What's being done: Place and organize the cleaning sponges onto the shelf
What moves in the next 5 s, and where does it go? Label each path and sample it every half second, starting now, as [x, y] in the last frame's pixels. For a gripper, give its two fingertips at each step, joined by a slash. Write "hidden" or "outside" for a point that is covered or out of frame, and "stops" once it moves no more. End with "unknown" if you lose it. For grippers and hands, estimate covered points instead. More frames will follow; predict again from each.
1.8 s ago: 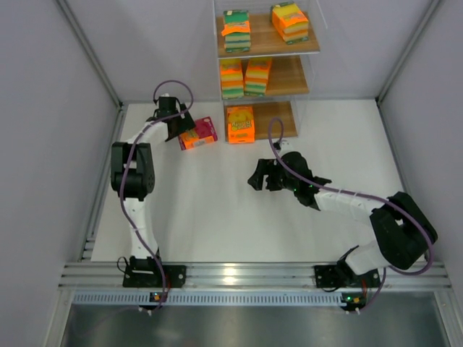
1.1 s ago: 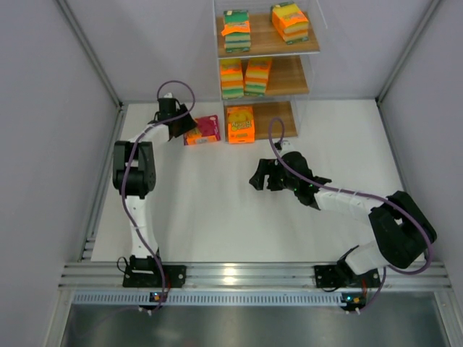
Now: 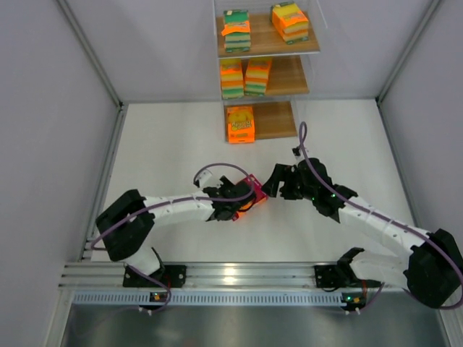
pink and orange sponge box: [245, 197] [249, 197] [249, 197] [250, 199] [263, 202] [263, 202] [263, 198] [267, 176] [274, 135] [274, 132] [272, 130]
robot's left gripper: [228, 202]/[238, 192] [214, 188]/[229, 174] [208, 187]/[216, 183] [229, 197]/[238, 195] [231, 200]/[243, 196] [225, 201]/[237, 197] [224, 202]/[236, 199] [222, 200]/[235, 196] [216, 197]/[229, 193] [213, 201]/[225, 197] [207, 203]/[219, 198]
robot's right gripper: [262, 188]/[279, 189] [269, 198]/[285, 202] [268, 203]/[278, 208] [258, 186]/[268, 191] [263, 186]/[274, 188] [271, 191]/[277, 192] [271, 191]/[272, 191] [282, 158]/[283, 158] [289, 130]/[289, 130] [286, 129]/[286, 129] [284, 122]/[285, 123]

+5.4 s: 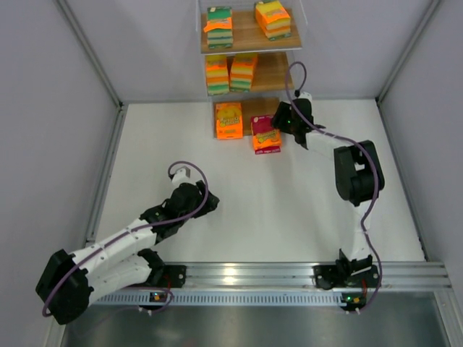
pink and orange sponge box: [265, 134] [265, 134] [265, 134] [264, 132] [263, 124] [262, 120] stops
robot's left gripper: [206, 204]/[218, 199] [206, 205]/[219, 200] [204, 205]/[216, 200] [203, 206]/[216, 201] [199, 204]/[213, 199] [197, 204]/[211, 198] [196, 204]/[211, 198] [189, 187]/[209, 180] [177, 164]/[199, 159] [167, 174]/[190, 171] [165, 175]/[188, 172]
robot's right gripper: [270, 121]/[282, 125] [268, 130]/[280, 132] [270, 150]/[273, 150] [267, 150]/[269, 150] [264, 134]/[267, 134] [263, 132]/[268, 133] [262, 136]/[273, 137] [258, 138]/[282, 137] [293, 153]/[319, 153] [296, 186]/[318, 186] [296, 183]/[318, 183]

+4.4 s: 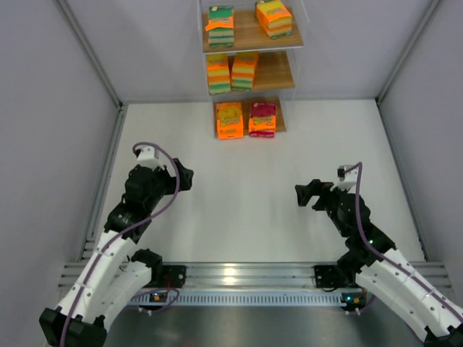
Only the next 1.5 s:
robot's right gripper: [296, 185]/[319, 185] [296, 183]/[318, 184] [293, 181]/[316, 179] [291, 174]/[314, 171]

